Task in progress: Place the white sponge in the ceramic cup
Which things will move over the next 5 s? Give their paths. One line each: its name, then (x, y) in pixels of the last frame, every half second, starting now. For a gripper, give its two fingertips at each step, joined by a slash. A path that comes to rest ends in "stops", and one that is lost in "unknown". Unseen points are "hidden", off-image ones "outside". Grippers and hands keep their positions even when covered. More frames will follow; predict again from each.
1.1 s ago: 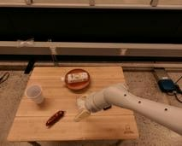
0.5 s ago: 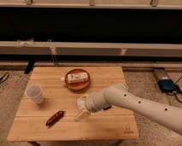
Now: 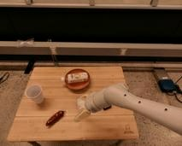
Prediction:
robot's right gripper: (80, 99)/(76, 121) (80, 99)/(76, 121) (80, 99)/(76, 121) (83, 98)/(78, 118) (87, 98)/(82, 115) (88, 96)/(82, 112) (87, 96)/(80, 112) (84, 96)/(78, 110) (81, 101)/(78, 106) (81, 101)/(80, 102) (81, 97)/(81, 98)

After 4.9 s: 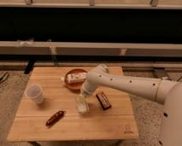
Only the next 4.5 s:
white sponge: (82, 104) (80, 92) (71, 81) (60, 78) (46, 78) (37, 81) (34, 84) (30, 86) (30, 88) (32, 87)
robot's right gripper: (81, 98)/(81, 99) (80, 87)/(80, 88) (72, 75)/(72, 77) (60, 71)/(60, 72) (46, 71)/(46, 72) (35, 75)/(35, 77) (31, 78)/(31, 79) (27, 80)/(28, 83) (27, 76)/(29, 89) (31, 72)/(33, 90)

